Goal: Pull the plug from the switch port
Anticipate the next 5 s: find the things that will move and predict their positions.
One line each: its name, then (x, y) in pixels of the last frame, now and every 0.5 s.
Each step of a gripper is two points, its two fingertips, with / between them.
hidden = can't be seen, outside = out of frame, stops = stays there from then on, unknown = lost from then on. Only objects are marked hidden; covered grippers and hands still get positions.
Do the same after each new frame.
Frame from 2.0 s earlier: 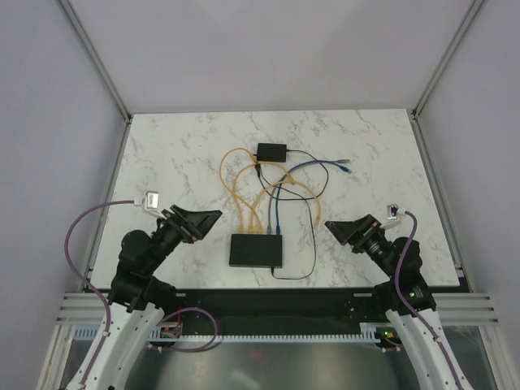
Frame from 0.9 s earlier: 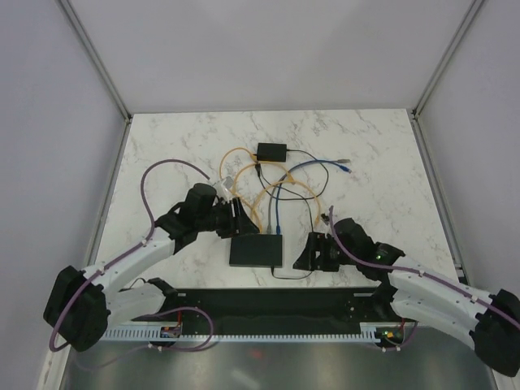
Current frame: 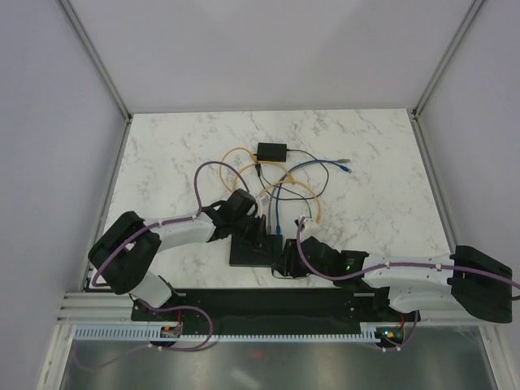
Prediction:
robot's left gripper: (271, 252)/(271, 252) (276, 253)/(276, 253) (278, 253)/(278, 253) (279, 254)/(279, 254) (283, 254)/(283, 254) (289, 253)/(289, 253) (291, 254)/(291, 254) (292, 254)/(292, 254) (292, 254)/(292, 254) (274, 253)/(274, 253) (256, 242)/(260, 242)
robot's right gripper: (272, 266)/(279, 265) (273, 270)/(276, 270) (272, 270)/(275, 270) (270, 271)/(274, 271) (272, 272)/(273, 272) (272, 273)/(273, 273) (271, 274)/(272, 274) (274, 275)/(275, 275) (269, 279)/(270, 279) (300, 277)/(300, 277) (312, 249)/(313, 249)

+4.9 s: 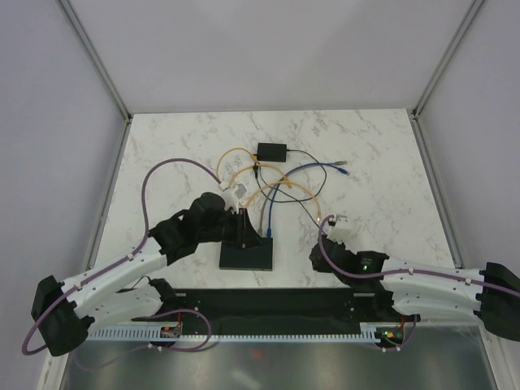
thin black power cable: (305, 205) (311, 196) (314, 196) (314, 198) (316, 197) stops
robot's left gripper: (260, 242)/(263, 242) (231, 249)/(240, 249) (230, 241)/(243, 241) (244, 246)/(254, 246) (250, 250)/(259, 249) (254, 254)/(261, 253) (258, 254)/(264, 253) stops
robot's right gripper: (312, 256)/(312, 256) (355, 200)/(356, 200) (384, 184)/(384, 184) (364, 206)/(367, 207) (344, 199)/(359, 202) (291, 211)/(303, 210) (274, 222)/(281, 222) (271, 230)/(276, 230) (269, 232)/(273, 232) stops

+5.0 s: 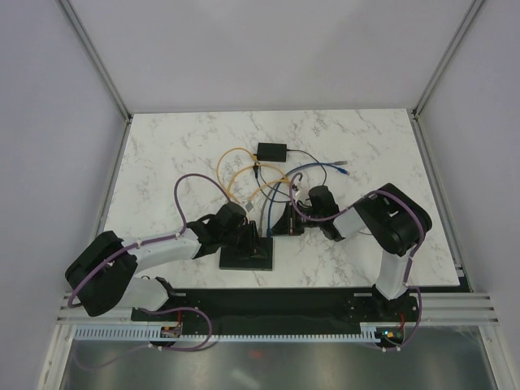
thin black power cable: (318, 196) (318, 196) (318, 196) (318, 196) (318, 196) (318, 196) (318, 196) (318, 196) (318, 196) (314, 200) (310, 205)
blue ethernet cable: (295, 187) (295, 187) (298, 183) (302, 179) (298, 186) (297, 188) (297, 188) (297, 188) (297, 188) (289, 183) (279, 173)
robot's left gripper: (262, 256)/(266, 255) (264, 257)/(265, 256) (266, 257)/(266, 257) (264, 259)/(264, 259) (259, 258)/(260, 257) (257, 255)/(258, 254) (256, 251)/(259, 251) (255, 253)/(257, 252) (253, 252)/(255, 252) (250, 251)/(252, 250) (246, 252)/(248, 252)
robot's right gripper: (270, 234)/(270, 234) (270, 233)/(271, 233) (271, 224)/(272, 224) (276, 222)/(276, 222) (298, 215)/(299, 215) (290, 190)/(290, 190) (290, 219)/(301, 218) (292, 242)/(299, 239) (294, 238)/(294, 238) (280, 223)/(280, 223) (277, 180)/(277, 180)

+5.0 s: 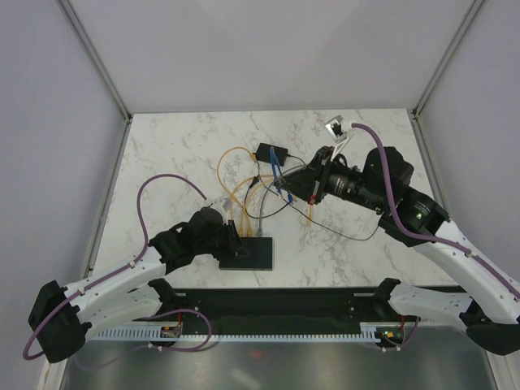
blue ethernet cable: (279, 173) (290, 153) (299, 180) (324, 162) (373, 136) (398, 136) (374, 133) (361, 132) stops
robot's left gripper: (246, 252)/(248, 252) (245, 251)/(248, 251) (245, 252)/(248, 251) (245, 252)/(248, 252) (246, 252)/(248, 251) (251, 253)/(253, 252) (256, 254)/(258, 254) (251, 259)/(253, 259) (244, 255)/(246, 255) (246, 241)/(247, 241) (249, 242)/(250, 241)
robot's right gripper: (277, 179)/(277, 179) (290, 141)/(290, 141) (294, 189)/(294, 189) (318, 187)/(318, 187) (340, 152)/(340, 152) (364, 147)/(364, 147) (336, 142)/(336, 142) (325, 134)/(332, 135) (294, 156)/(318, 156) (261, 211)/(278, 207) (258, 226)/(266, 224)

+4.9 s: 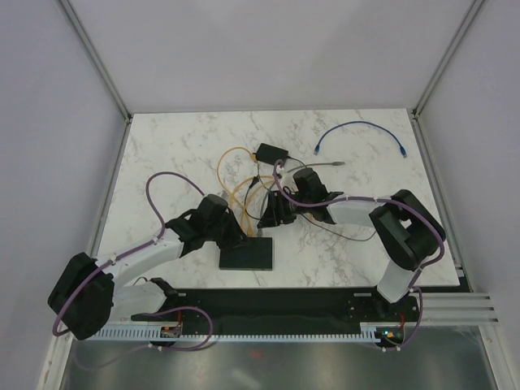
robot's right gripper: (258, 226)/(267, 224) (260, 232)/(265, 231) (259, 234)/(263, 233) (258, 233)/(261, 233) (260, 232)/(260, 232) (259, 229)/(259, 229) (263, 226)/(263, 226) (266, 227)/(266, 227) (268, 231)/(268, 231) (267, 235)/(270, 236) (261, 231)/(265, 232)

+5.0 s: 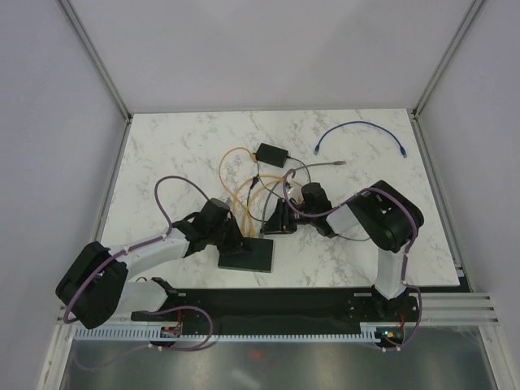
grey ethernet cable: (289, 186) (289, 186) (289, 186) (288, 186) (290, 181) (291, 178) (276, 182) (267, 162) (317, 112) (349, 110) (354, 126)
robot's right gripper: (261, 231)/(265, 232) (261, 234)/(264, 235) (261, 235)/(262, 236) (261, 235)/(262, 235) (261, 226)/(261, 226) (263, 222)/(263, 222) (260, 211)/(260, 211) (265, 195)/(265, 195) (279, 141)/(279, 141) (321, 140)/(322, 141) (317, 156)/(318, 156)

